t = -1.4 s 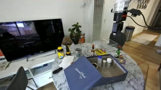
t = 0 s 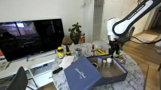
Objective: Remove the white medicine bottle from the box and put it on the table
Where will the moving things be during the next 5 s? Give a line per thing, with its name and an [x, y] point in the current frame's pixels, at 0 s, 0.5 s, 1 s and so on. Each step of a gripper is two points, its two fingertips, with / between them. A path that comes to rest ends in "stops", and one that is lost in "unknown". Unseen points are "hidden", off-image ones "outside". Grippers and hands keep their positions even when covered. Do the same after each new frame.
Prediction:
white medicine bottle: [109, 62] [109, 62] [109, 62] [109, 62] [109, 62] [109, 59] [109, 48] [106, 38] [99, 29] [90, 26] [84, 31]
gripper: [117, 54]/[113, 58] [108, 52]/[105, 55] [109, 54]/[106, 58] [110, 58]/[107, 62] [110, 58]/[108, 62] [110, 59]/[108, 61] [111, 46]/[110, 49] [112, 38]/[110, 40] [105, 27]/[104, 30] [90, 21]/[90, 25] [84, 28]/[85, 31]

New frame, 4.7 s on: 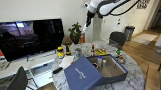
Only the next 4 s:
white medicine bottle: [86, 28] [83, 33] [81, 34] [83, 38] [85, 44] [85, 47] [85, 49] [86, 51] [86, 51]
gripper: [87, 24]/[87, 27] [83, 30]/[84, 33] [81, 31]/[83, 34] [87, 38]/[88, 40] [87, 44]/[88, 45] [85, 45]/[85, 47] [85, 47]/[86, 49] [85, 46]/[86, 49] [81, 31]/[80, 35]

